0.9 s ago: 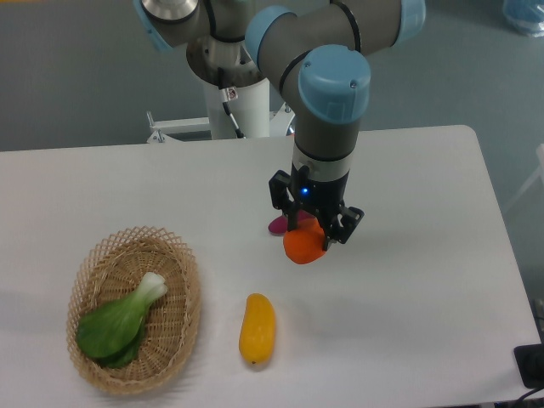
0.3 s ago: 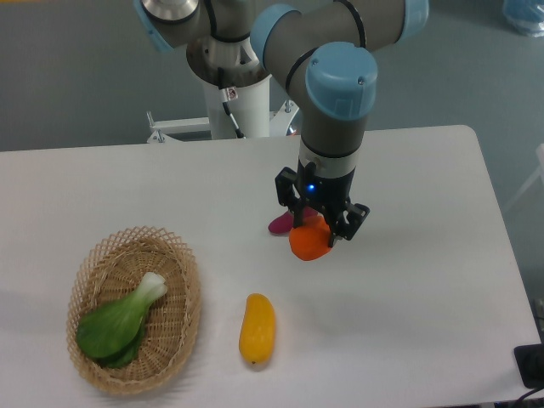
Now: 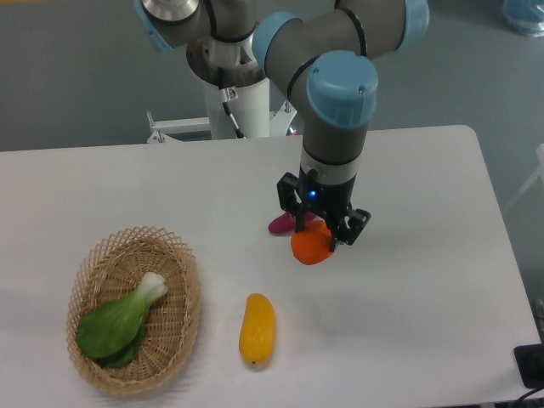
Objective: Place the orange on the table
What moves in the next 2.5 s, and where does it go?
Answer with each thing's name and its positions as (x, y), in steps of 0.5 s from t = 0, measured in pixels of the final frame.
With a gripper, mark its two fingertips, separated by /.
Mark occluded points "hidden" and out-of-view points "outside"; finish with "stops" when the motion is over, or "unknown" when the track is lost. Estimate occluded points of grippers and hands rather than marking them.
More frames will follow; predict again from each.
orange: (312, 243) (323, 278) (322, 292) (321, 293) (326, 299) (342, 312)
gripper: (328, 245)/(304, 232) (337, 280)/(314, 268) (336, 293)/(315, 282) (336, 294)/(312, 281) (343, 295)/(306, 276) (348, 297)/(307, 276)

